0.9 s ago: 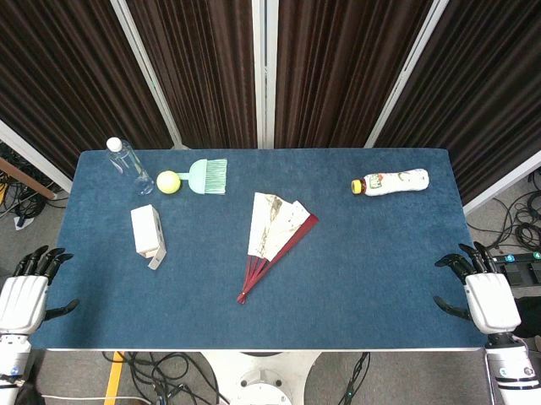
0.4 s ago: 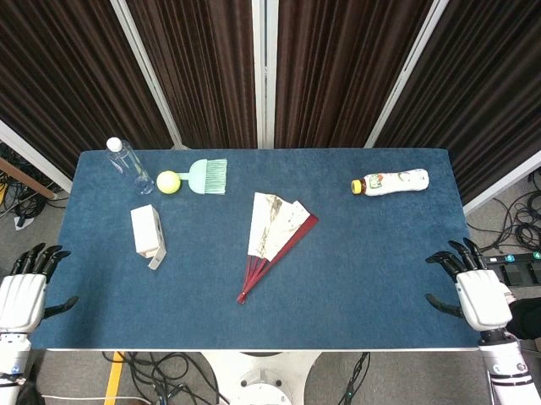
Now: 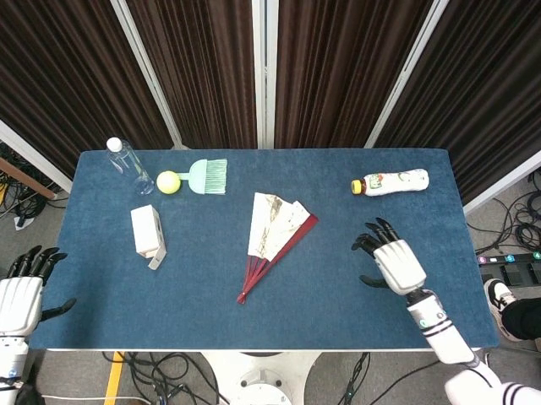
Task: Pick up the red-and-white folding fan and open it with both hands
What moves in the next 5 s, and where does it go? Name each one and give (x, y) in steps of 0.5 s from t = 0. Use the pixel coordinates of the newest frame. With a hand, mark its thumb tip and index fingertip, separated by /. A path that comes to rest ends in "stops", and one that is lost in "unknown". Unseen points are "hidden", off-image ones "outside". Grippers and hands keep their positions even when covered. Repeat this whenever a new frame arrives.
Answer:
red-and-white folding fan: (274, 234) (274, 234) (274, 234) (274, 233) (275, 228) (274, 225) (281, 225) (300, 232) (306, 224) (291, 214) (277, 211)
left hand: (75, 300)/(67, 255) (71, 301)/(62, 255) (71, 302)/(61, 257) (72, 302)/(62, 257) (73, 300)/(63, 255) (74, 299)/(64, 254) (82, 291)/(74, 245) (108, 276)/(105, 228) (183, 263)/(186, 215) (226, 253)/(229, 207) (245, 244)/(246, 207)
right hand: (360, 277)/(353, 248) (304, 267)/(293, 244) (278, 265)/(265, 246) (270, 262)/(258, 247) (270, 251)/(260, 239) (269, 247)/(257, 234) (277, 246)/(266, 234) (289, 247)/(279, 235) (288, 235)/(282, 225) (274, 223)/(267, 213) (261, 219)/(256, 208)

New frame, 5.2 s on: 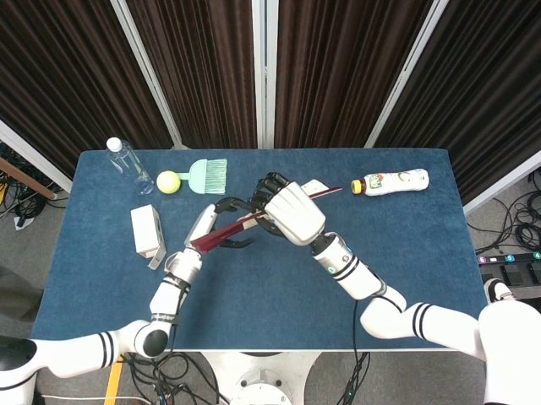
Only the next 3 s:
red-and-white folding fan: (272, 210) (277, 213) (274, 223) (285, 233) (298, 238) (310, 243) (324, 251)
left hand: (252, 240)/(252, 208) (231, 223)/(222, 215) (196, 234)/(199, 224) (201, 238)/(208, 224) (210, 241)/(218, 223) (218, 244)/(230, 216) (220, 245)/(236, 216)
right hand: (257, 219)/(253, 207) (265, 218)/(262, 208) (307, 235)/(299, 223) (328, 246)/(320, 237) (341, 252)/(330, 240) (348, 259)/(329, 235) (360, 269)/(342, 244)

